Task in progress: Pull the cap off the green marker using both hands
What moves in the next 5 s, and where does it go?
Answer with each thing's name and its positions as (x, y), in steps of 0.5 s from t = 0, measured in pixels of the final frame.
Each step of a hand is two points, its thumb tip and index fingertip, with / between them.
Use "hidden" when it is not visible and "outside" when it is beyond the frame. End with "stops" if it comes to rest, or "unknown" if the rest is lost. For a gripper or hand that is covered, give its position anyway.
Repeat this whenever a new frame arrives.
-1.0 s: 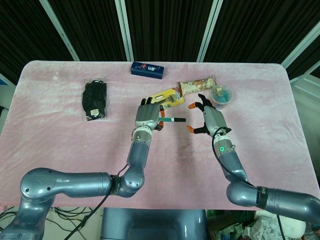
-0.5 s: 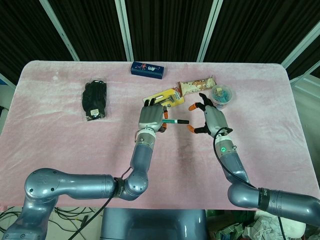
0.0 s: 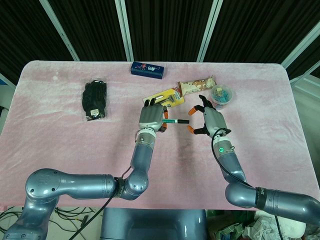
green marker: (167, 121) (167, 120) (167, 121) (168, 121) (167, 120) (161, 122) (143, 129) (139, 138) (139, 144) stops
black marker cap: (183, 121) (183, 121) (183, 121) (184, 121) (187, 120) (193, 122) (191, 134) (183, 142) (184, 147) stops
left robot hand: (166, 123)/(166, 119) (165, 122)/(166, 118) (165, 122)/(166, 118) (166, 123)/(167, 119) (165, 122)/(166, 118) (159, 123)/(160, 119) (141, 131)/(143, 126) (138, 139)/(139, 135) (138, 146)/(139, 139) (135, 147)/(140, 119) (133, 136)/(139, 106)
right robot hand: (188, 125)/(189, 115) (186, 125)/(187, 116) (186, 124)/(188, 118) (187, 123)/(189, 119) (190, 122)/(192, 118) (196, 124)/(197, 121) (194, 137)/(196, 133) (186, 144)/(188, 141) (185, 151)/(188, 132) (208, 144)/(217, 113) (239, 130)/(252, 98)

